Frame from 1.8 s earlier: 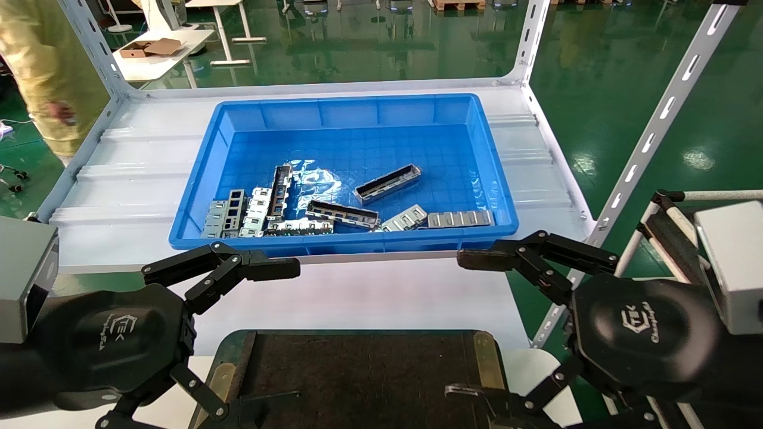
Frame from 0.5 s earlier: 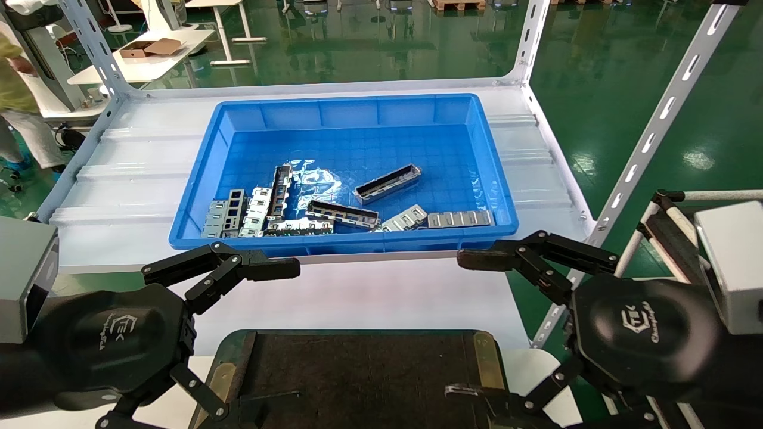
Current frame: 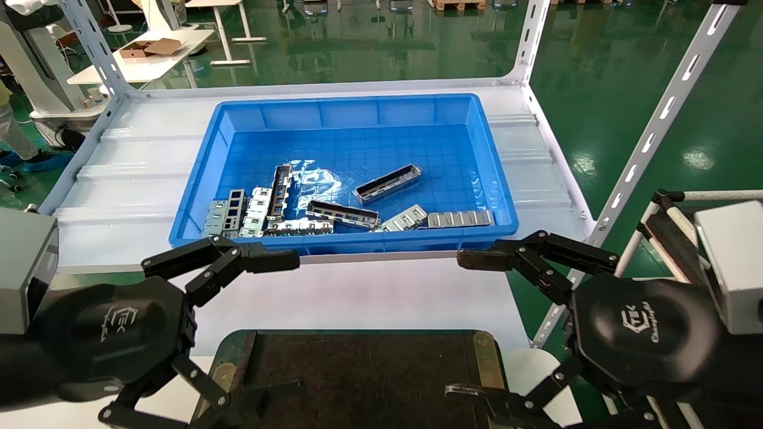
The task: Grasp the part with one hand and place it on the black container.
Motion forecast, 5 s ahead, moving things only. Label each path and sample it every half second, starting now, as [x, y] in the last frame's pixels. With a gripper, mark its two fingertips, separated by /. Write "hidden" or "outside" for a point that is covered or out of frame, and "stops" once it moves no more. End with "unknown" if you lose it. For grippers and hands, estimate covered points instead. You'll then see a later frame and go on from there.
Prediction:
silver metal connector cage: [387, 182] [387, 182] [387, 182] [387, 182] [387, 182] [387, 182] [389, 183] [388, 182] [387, 173] [398, 152] [424, 129]
robot's left gripper: [295, 361]/[290, 264] [325, 295]/[308, 223] [368, 234]/[343, 185] [395, 193]/[367, 157] [397, 188]/[367, 157] [394, 193]/[365, 166] [390, 195]/[367, 175] [382, 194]/[372, 185] [379, 186]/[376, 184] [387, 156]/[385, 155] [408, 151]/[406, 149]
robot's right gripper: [497, 381]/[497, 277] [497, 381]/[497, 277] [497, 381]/[497, 277] [497, 381]/[497, 277] [497, 381]/[497, 277] [494, 378]/[496, 278] [485, 362]/[487, 288] [477, 338]/[478, 307] [476, 325]/[476, 318] stops

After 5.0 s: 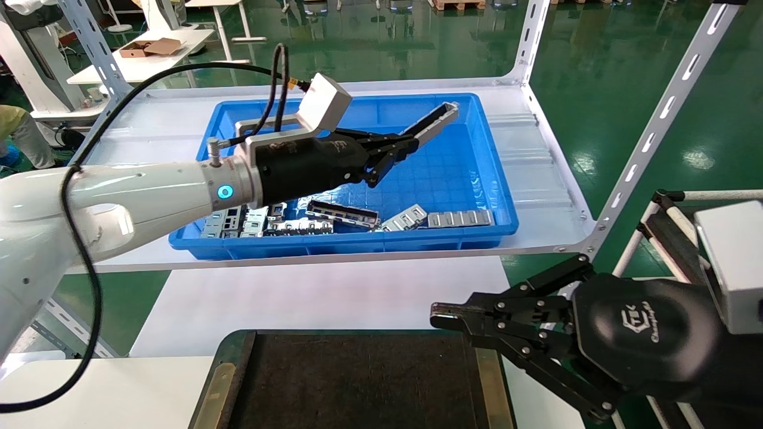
silver metal connector cage: [424, 129] [452, 192] [463, 294] [440, 383] [418, 377] [397, 371] [395, 366] stops
robot's left gripper: [408, 151]/[406, 149] [425, 210]/[423, 208] [430, 311]/[429, 308] [418, 393]/[417, 391] [401, 399]/[399, 397] [392, 389]/[390, 388] [392, 381]/[390, 380] [392, 377]/[390, 376] [390, 377]/[388, 377] [389, 378]/[387, 378] [396, 378]/[389, 378]

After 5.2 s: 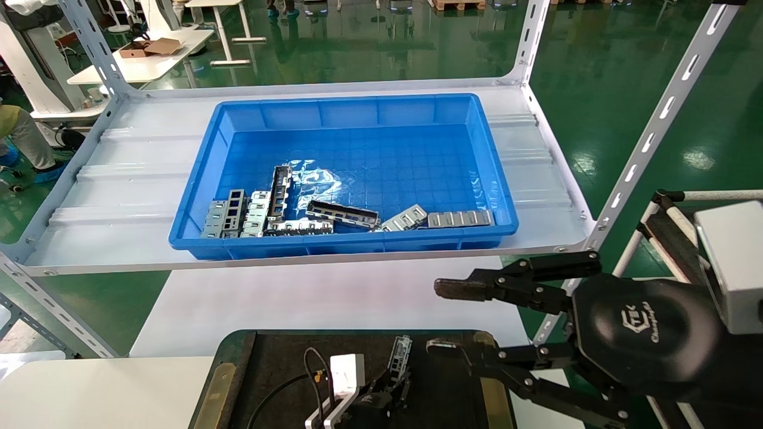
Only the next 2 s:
robot's left gripper: [401, 376]/[391, 376] [417, 373]/[390, 369] [410, 384]/[373, 366] [378, 406]/[345, 377] outside/[326, 393]
robot's right gripper: [476, 336]/[478, 308] [484, 359]/[486, 290] [494, 377]/[495, 279] stops

